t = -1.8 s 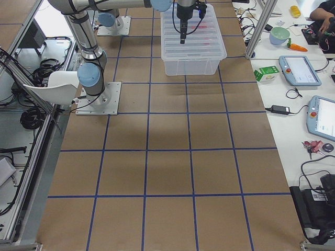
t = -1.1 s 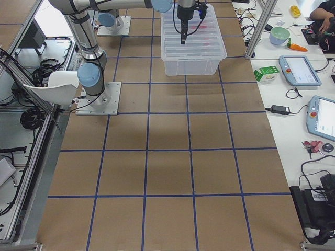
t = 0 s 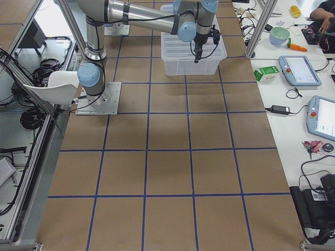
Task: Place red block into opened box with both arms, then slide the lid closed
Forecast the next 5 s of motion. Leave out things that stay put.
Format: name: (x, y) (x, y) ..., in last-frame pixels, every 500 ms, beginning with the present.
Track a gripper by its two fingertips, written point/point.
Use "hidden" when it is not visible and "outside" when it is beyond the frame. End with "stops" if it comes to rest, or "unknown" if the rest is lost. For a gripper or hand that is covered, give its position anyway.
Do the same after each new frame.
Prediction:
clear plastic lid: (191, 30) (191, 30) (191, 30) (191, 33) (192, 36) (192, 40) (192, 44) (193, 48) (193, 49) stops
robot's left gripper: outside outside outside outside outside outside outside outside/(180, 4) (184, 6)/(181, 10) (184, 9)/(181, 13) (183, 11)/(181, 14)
robot's right gripper: (195, 52)/(196, 62) (197, 54)/(197, 65) (198, 57)/(198, 68) (199, 61)/(199, 71) (201, 66)/(201, 77) (202, 72)/(202, 83) (202, 76)/(203, 87) (202, 80)/(204, 92) (202, 83)/(204, 95) (203, 76)/(204, 88) (195, 57)/(195, 69)

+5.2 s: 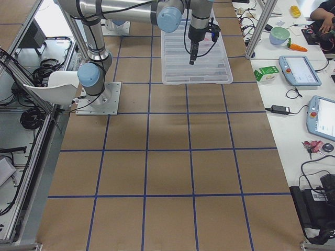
robot's left gripper: (182, 11)/(181, 13) (184, 2)/(183, 4) outside (183, 3)/(183, 5) (181, 14)/(181, 17) (178, 23)/(179, 25) (178, 26)/(178, 28) (177, 28)/(177, 31) (176, 30)/(176, 33) (178, 26)/(178, 31) (180, 16)/(180, 22)
robot's right gripper: (192, 53)/(192, 64) (191, 52)/(190, 64) (190, 49)/(189, 60) (184, 39)/(184, 49) (176, 32)/(176, 42) (175, 32)/(175, 42) (175, 32)/(175, 42) (176, 34)/(175, 44) (177, 37)/(176, 47) (178, 38)/(176, 48) (180, 40)/(178, 50)

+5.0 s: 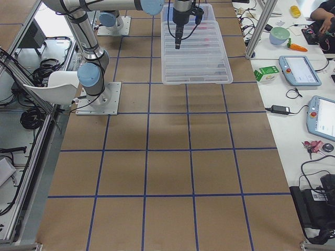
clear plastic lid: (193, 51) (193, 51) (193, 51) (193, 51) (193, 50) (193, 48) (193, 46) (192, 42) (192, 38) (192, 34) (191, 33)
robot's left gripper: (180, 17)/(180, 23) outside/(180, 6) outside outside stops
robot's right gripper: (180, 39)/(178, 49) (187, 56)/(186, 68) (194, 76)/(195, 88) (196, 86)/(198, 99) (194, 88)/(196, 101) (194, 86)/(196, 98) (194, 81)/(197, 93) (194, 76)/(197, 88) (194, 71)/(196, 82) (193, 66)/(196, 77) (194, 65)/(196, 75)

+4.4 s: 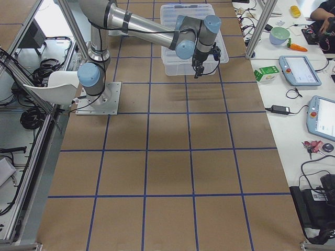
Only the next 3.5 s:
robot's right gripper: (193, 67)/(196, 78) (194, 65)/(196, 76) (194, 64)/(196, 75) (196, 60)/(198, 70) (186, 44)/(187, 55) (176, 33)/(176, 44) stops

